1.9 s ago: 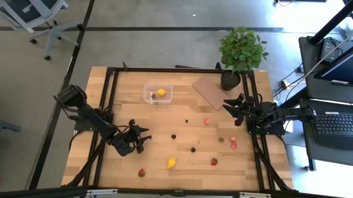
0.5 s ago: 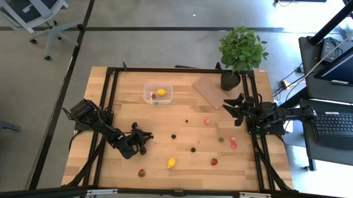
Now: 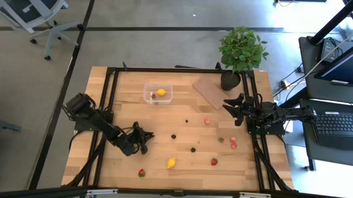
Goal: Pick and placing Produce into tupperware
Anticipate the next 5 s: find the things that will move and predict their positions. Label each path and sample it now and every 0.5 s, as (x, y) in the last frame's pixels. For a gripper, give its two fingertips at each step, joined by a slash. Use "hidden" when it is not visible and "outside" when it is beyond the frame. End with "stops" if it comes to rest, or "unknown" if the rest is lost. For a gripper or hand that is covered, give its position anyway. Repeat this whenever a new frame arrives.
blueberry: (153, 136) (157, 122) hidden hidden hidden hidden hidden (168, 98) stops
robot's left gripper: (154, 134)/(155, 135) (156, 106)/(157, 107) (156, 94)/(157, 95) (154, 93)/(155, 93) (154, 96)/(155, 96) (157, 95)/(159, 96) (157, 88)/(160, 90) (150, 92)/(152, 96) (137, 128)/(138, 134) (131, 137)/(131, 145) (129, 139)/(127, 147)

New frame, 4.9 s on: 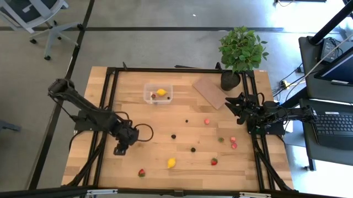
robot's left gripper: (130, 139)/(128, 147) (127, 143)/(125, 150) (125, 143)/(124, 149) (126, 144)/(125, 147) (131, 156)/(130, 158) (170, 125)/(170, 128) (166, 89)/(168, 91) (161, 97)/(163, 98) (160, 97)/(164, 99) (170, 84)/(172, 87) (158, 117)/(159, 125)
robot's right gripper: (225, 103)/(226, 98) (226, 103)/(226, 99) (226, 103)/(226, 99) (226, 103)/(226, 99) (226, 103)/(226, 98) (227, 102)/(227, 97) (228, 101)/(228, 96) (229, 97)/(230, 92) stops

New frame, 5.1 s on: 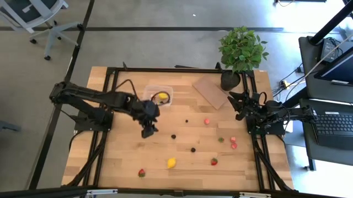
robot's left gripper: (157, 121)/(158, 130) (145, 144)/(143, 154) (144, 158)/(136, 166) (146, 165)/(138, 171) (145, 170)/(137, 176) (146, 169)/(138, 175) (144, 172)/(139, 175) (147, 164)/(144, 168) (162, 115)/(163, 119) (163, 93)/(166, 95) (164, 96)/(168, 99)

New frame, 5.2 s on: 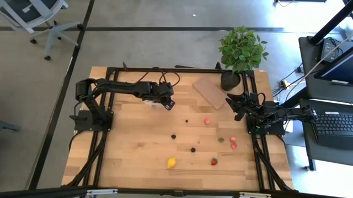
robot's left gripper: (164, 96)/(168, 99) (176, 102)/(178, 107) (176, 123)/(175, 129) (175, 126)/(175, 134) (176, 132)/(175, 139) (175, 134)/(174, 140) (175, 134)/(174, 139) (172, 134)/(171, 137) (162, 95)/(164, 98) (160, 90)/(163, 93) (161, 92)/(164, 94)

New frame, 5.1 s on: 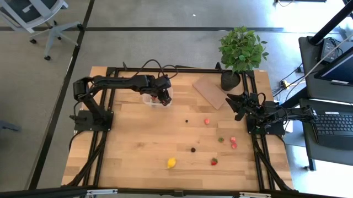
robot's left gripper: (161, 92)/(164, 95) (165, 88)/(168, 93) (169, 113)/(169, 121) (169, 126)/(170, 138) (170, 140)/(173, 150) (169, 142)/(176, 150) (169, 157)/(177, 164) (166, 159)/(174, 166) (168, 158)/(177, 164) (168, 159)/(175, 164) (167, 163)/(173, 168)
robot's right gripper: (226, 99)/(227, 94) (226, 98)/(228, 94) (226, 98)/(228, 94) (226, 98)/(228, 94) (225, 99)/(227, 95) (225, 100)/(226, 96) (223, 104)/(224, 100) stops

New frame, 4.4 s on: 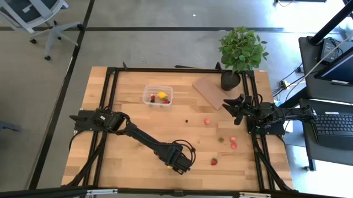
yellow lemon: (171, 164) hidden hidden hidden (159, 93) stops
robot's left gripper: (168, 159)/(175, 164) (167, 163)/(173, 167) (183, 147)/(187, 152) (173, 82)/(178, 87) (167, 88)/(172, 92) (163, 92)/(168, 96) (163, 86)/(169, 92) (150, 71)/(155, 81) (143, 84)/(146, 94) stops
robot's right gripper: (223, 105)/(224, 100) (223, 106)/(223, 101) (223, 106)/(224, 101) (224, 102)/(225, 98) (226, 98)/(228, 94) (226, 97)/(228, 94) (226, 97)/(228, 93) (234, 94)/(234, 90) (222, 96)/(224, 90) (196, 101)/(199, 96) (188, 104)/(191, 98)

